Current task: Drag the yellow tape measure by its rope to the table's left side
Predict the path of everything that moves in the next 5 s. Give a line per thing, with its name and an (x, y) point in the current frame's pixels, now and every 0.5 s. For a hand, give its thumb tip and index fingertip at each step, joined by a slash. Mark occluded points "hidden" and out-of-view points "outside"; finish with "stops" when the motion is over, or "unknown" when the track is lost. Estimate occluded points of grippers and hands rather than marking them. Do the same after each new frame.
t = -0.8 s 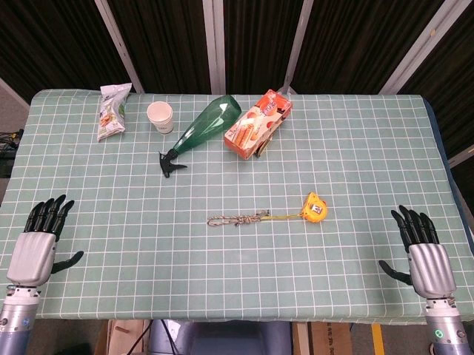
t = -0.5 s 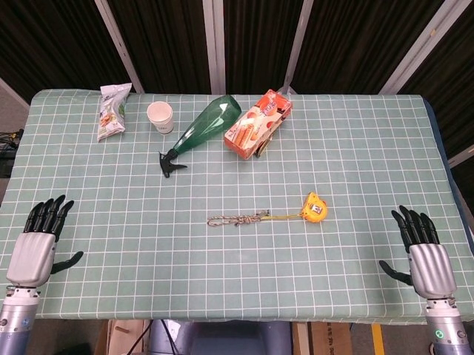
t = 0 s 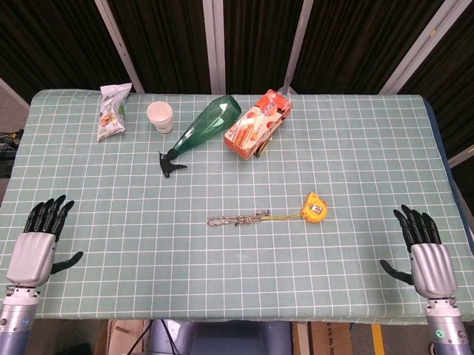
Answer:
left robot hand: (82, 253)/(73, 201) (85, 243)/(84, 192) (135, 223)/(148, 181) (179, 216)/(192, 191) (197, 218)/(204, 207) (201, 223)/(207, 216) (209, 224)/(213, 220) (207, 224)/(211, 220) (208, 224)/(212, 220) (208, 224)/(212, 220) (205, 222)/(208, 218)
right robot hand: (381, 261)/(394, 210) (381, 260)/(397, 209) (382, 258)/(400, 207) (382, 257)/(402, 207) stops

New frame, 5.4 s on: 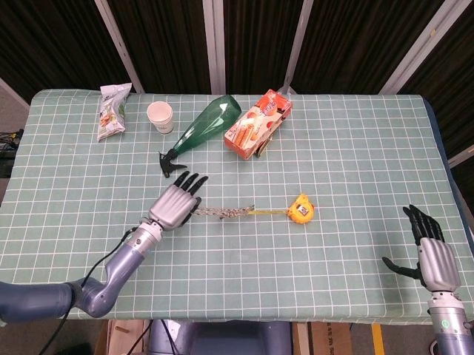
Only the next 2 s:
yellow tape measure: (301, 210) (256, 212) (180, 212) (123, 209) (105, 209)
knotted braided rope: (223, 212) (177, 206) (99, 198) (40, 193) (31, 202)
left robot hand: (191, 214)/(193, 211) (143, 206)/(145, 202) (61, 193)/(61, 189) outside (36, 218)/(22, 165)
right robot hand: (383, 258)/(404, 208) (382, 258)/(402, 208) (378, 258)/(398, 208) (375, 259)/(393, 208) (374, 260)/(391, 209)

